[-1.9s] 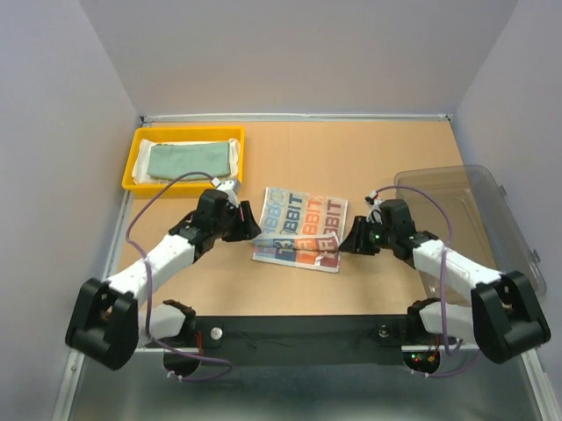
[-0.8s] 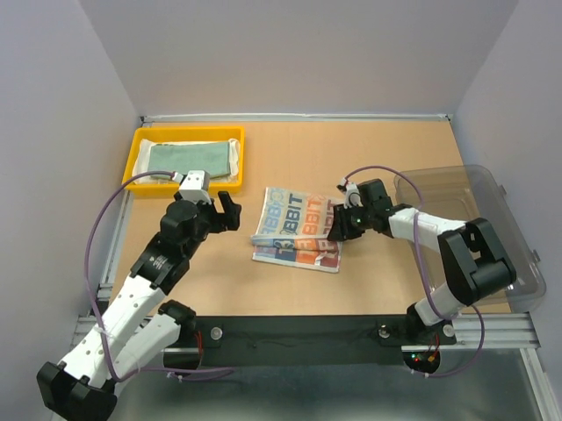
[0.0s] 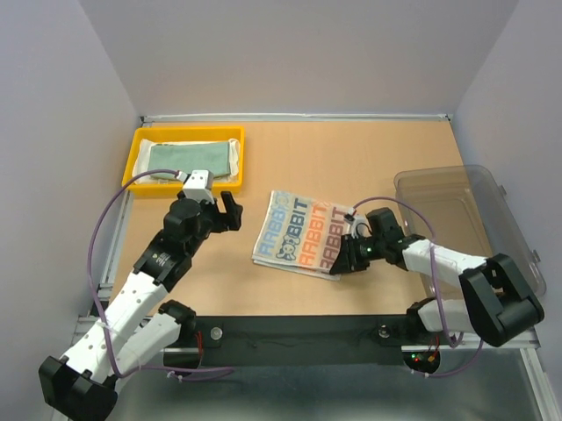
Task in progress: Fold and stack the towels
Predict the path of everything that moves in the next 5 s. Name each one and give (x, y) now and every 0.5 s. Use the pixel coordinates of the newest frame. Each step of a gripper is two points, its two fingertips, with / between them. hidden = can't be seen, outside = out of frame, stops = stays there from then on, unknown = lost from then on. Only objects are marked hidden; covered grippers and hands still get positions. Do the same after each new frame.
RABBIT print towel: (303, 235) (304, 236) (304, 236) (304, 236) (305, 236) (305, 236) (311, 233) (314, 232) stops
robot's left gripper: (214, 205)/(240, 206) (239, 225)/(261, 225) (243, 247)/(264, 245) (251, 255)/(266, 254) (253, 262)/(262, 261) (254, 262)/(259, 261) (261, 258)/(261, 258) (263, 256)/(264, 256) stops
robot's right gripper: (328, 273)/(331, 273) (330, 261)/(335, 260) (341, 246)/(347, 247) (345, 227)/(351, 228) (346, 220)/(352, 222) (346, 221)/(351, 222) (345, 220)/(350, 221) (357, 220)/(363, 223) (358, 224)/(360, 225) (362, 224)/(362, 224) (358, 220)/(363, 221)

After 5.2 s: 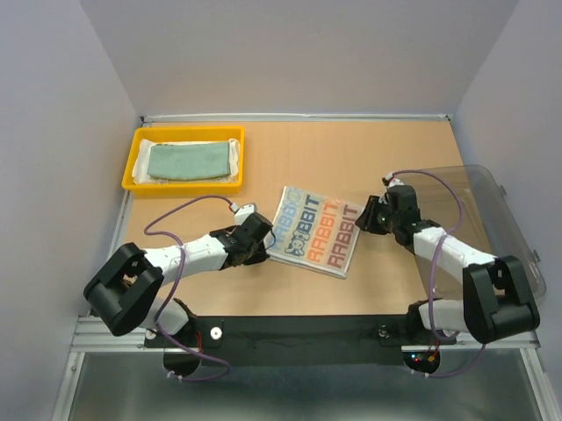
robot's left gripper: (262, 256)/(262, 256) (261, 256)/(261, 256) (261, 256)/(261, 256) (261, 256)/(261, 256) (261, 256)/(261, 256) (261, 256)/(261, 256) (260, 257)/(261, 256) (252, 253)/(264, 250) (261, 250)/(268, 248) (266, 248)/(266, 248) (263, 243)/(264, 243)
robot's right gripper: (353, 223)/(360, 224) (307, 261)/(312, 256) (306, 267)/(309, 262) (306, 269)/(309, 264) (310, 264)/(310, 264) (313, 267)/(313, 267) (310, 275)/(311, 273) (318, 243)/(331, 234) (339, 241)/(354, 237) (342, 237)/(356, 235) (348, 238)/(363, 237)

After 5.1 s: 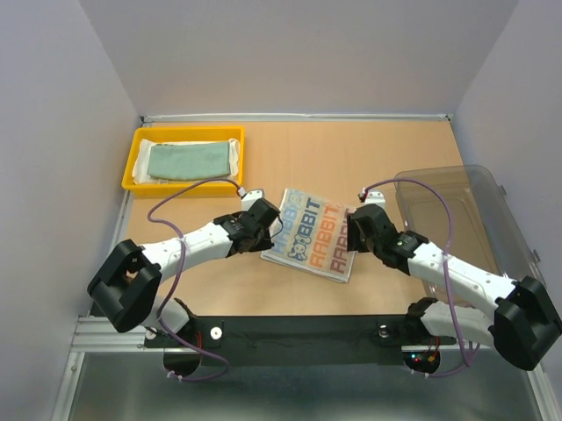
RABBIT print towel: (313, 235) (313, 235) (313, 235) (310, 237) (306, 239) (305, 239) stops
robot's left gripper: (263, 244)/(267, 243) (264, 250)/(270, 249) (266, 250)/(266, 250) (263, 251)/(263, 251) (259, 257)/(259, 257) (258, 260)/(258, 260) (257, 264)/(257, 264) (251, 247)/(271, 243) (269, 208)/(273, 208) (249, 217)/(267, 216) (229, 202)/(255, 207)
robot's right gripper: (348, 238)/(363, 236) (349, 239)/(364, 238) (351, 239)/(365, 238) (351, 237)/(366, 236) (353, 233)/(367, 233) (336, 213)/(341, 214) (344, 211)/(349, 213) (336, 198)/(344, 198) (336, 212)/(342, 211) (338, 201)/(347, 198) (338, 206)/(346, 201)

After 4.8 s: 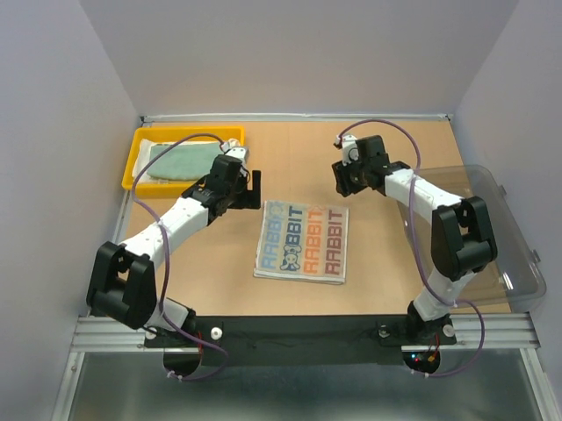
RABBIT print towel: (302, 242) (302, 242) (306, 238) (309, 233) (310, 232) (310, 232) (310, 231) (310, 225) (310, 233) (310, 240) (310, 241)
robot's left gripper: (232, 198)/(259, 200) (228, 201)/(254, 207) (237, 199)/(261, 207) (252, 191)/(270, 199) (261, 194)/(274, 200) (267, 199)/(270, 201) (268, 199)/(268, 199) (268, 187)/(268, 187) (270, 219)/(270, 219) (274, 241)/(274, 241) (268, 246)/(277, 248)
robot's right gripper: (336, 191)/(345, 186) (339, 212)/(347, 207) (342, 210)/(342, 210) (340, 197)/(340, 197) (340, 195)/(340, 195) (340, 195)/(340, 195) (341, 194)/(341, 194) (346, 184)/(346, 184) (348, 207)/(348, 207) (349, 228)/(349, 228) (345, 239)/(348, 239)

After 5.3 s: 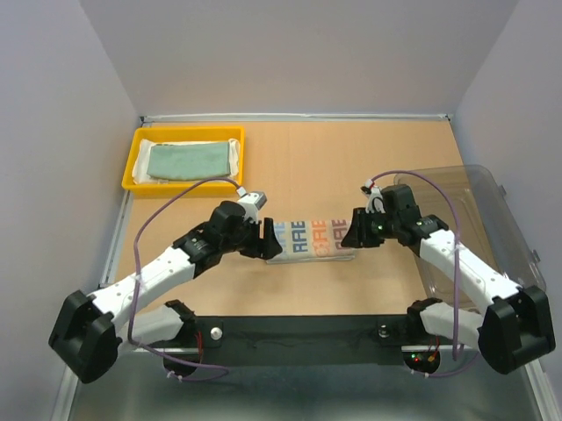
robot's left gripper: (264, 244)/(281, 249) (271, 240)/(285, 240) (267, 254)/(272, 253) (254, 246)/(267, 245) (224, 234)/(245, 229) (198, 222)/(225, 214) (193, 218)/(218, 209) (196, 218)/(221, 209) (239, 235)/(259, 226) (265, 244)/(283, 231) (278, 240)/(284, 236)
robot's right gripper: (340, 244)/(346, 244) (337, 236)/(343, 237) (345, 258)/(351, 260) (342, 229)/(348, 230) (346, 256)/(351, 257) (287, 246)/(301, 238) (264, 266)/(276, 253) (274, 253)/(274, 253) (277, 244)/(277, 244) stops

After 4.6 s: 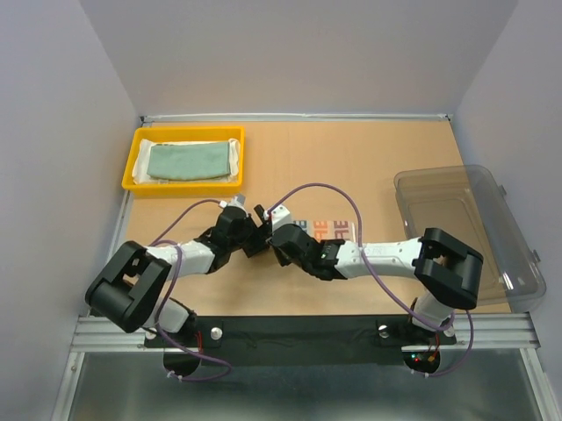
RABBIT print towel: (310, 241) (308, 238) (284, 211) (243, 165) (223, 150) (209, 150) (202, 156) (198, 160) stops
robot's left gripper: (268, 243)/(286, 231) (281, 237)/(282, 237) (269, 193)/(269, 193) (225, 145)/(225, 145) (200, 121)/(200, 121) (182, 127)/(182, 127) (173, 153)/(173, 153) (144, 151)/(168, 151) (132, 144)/(165, 137) (113, 203)/(150, 191) (119, 210)/(154, 197)
robot's right gripper: (275, 246)/(275, 246) (276, 248)/(276, 248) (274, 245)/(299, 229) (303, 258)/(328, 241) (299, 258)/(323, 239) (298, 259)/(322, 239) (299, 263)/(322, 243) (299, 262)/(322, 243) (332, 217)/(362, 211) (388, 196)/(421, 202) (406, 209)/(438, 214)

